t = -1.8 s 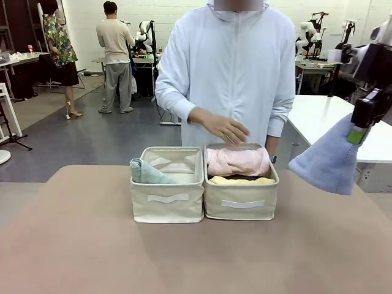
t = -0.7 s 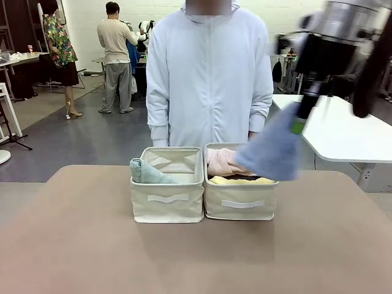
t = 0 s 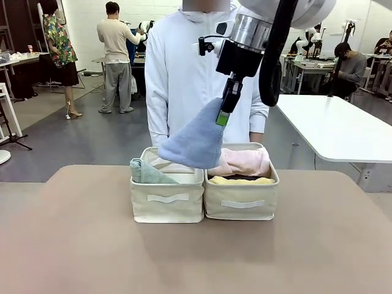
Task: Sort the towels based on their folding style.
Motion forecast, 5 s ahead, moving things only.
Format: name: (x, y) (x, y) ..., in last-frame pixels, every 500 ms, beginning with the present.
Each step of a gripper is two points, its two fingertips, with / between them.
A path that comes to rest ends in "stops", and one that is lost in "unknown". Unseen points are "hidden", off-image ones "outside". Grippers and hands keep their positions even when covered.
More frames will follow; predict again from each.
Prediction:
blue towel: (197, 139) (196, 138) (188, 141) (179, 145) (179, 155) (178, 160) (177, 156) (178, 159) (180, 165) (183, 170) (182, 174)
robot's right gripper: (220, 124)/(220, 125) (218, 123)/(218, 124) (206, 125)/(207, 126) (199, 129)/(199, 130) (200, 141)/(201, 142) (201, 145)/(201, 147) (198, 139)/(198, 141) (198, 144)/(198, 146) (198, 149)/(199, 151) (199, 162)/(200, 164) (197, 173)/(198, 174)

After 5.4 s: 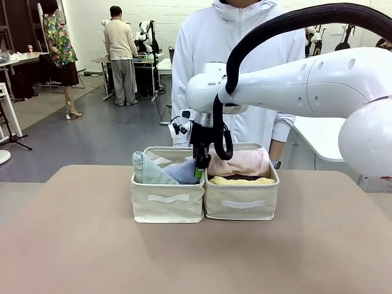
robot's right gripper: (195, 171)/(199, 179) (195, 170)/(198, 177) (193, 161)/(198, 172) (194, 142)/(196, 153) (237, 124)/(232, 132) (301, 121)/(296, 133) (299, 122)/(293, 134) (303, 109)/(302, 118) (372, 61)/outside outside (385, 97)/outside

